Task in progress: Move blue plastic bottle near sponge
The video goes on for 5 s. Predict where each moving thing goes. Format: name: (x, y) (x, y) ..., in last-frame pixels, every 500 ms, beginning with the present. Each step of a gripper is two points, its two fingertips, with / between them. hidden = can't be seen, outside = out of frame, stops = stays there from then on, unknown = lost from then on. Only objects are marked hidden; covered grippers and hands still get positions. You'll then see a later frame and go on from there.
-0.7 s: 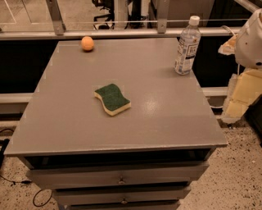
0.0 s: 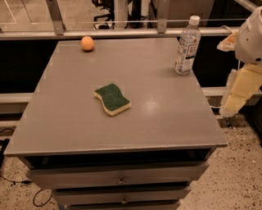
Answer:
clear plastic water bottle: (187, 47) (187, 47) (187, 47) (187, 47) (187, 47) (187, 47) (187, 47) (187, 46) (184, 44) (181, 37) (178, 31)
robot gripper with yellow fingers: (224, 114)/(218, 47) (209, 95)/(212, 35) (193, 75)/(206, 24) (184, 66)/(203, 22) (180, 59)/(202, 21) (180, 58)/(199, 28) (176, 57)/(194, 31) (172, 54)/(187, 33) (172, 50)/(183, 34) (169, 41)/(177, 28) (167, 35)/(175, 23)

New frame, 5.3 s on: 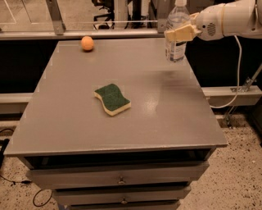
clear plastic water bottle: (177, 32) (152, 37) (138, 42) (128, 47) (119, 52) (122, 53) (124, 55) (126, 58) (126, 63) (126, 65) (125, 65)
robot gripper with yellow fingers: (166, 35)/(174, 23) (141, 42)/(149, 28) (126, 47)/(134, 33) (117, 53)/(125, 38) (107, 58)/(115, 43) (110, 59)/(118, 45) (112, 60)/(120, 46) (114, 62)/(122, 48) (115, 66)/(123, 52) (113, 70)/(122, 54) (113, 76)/(126, 50)

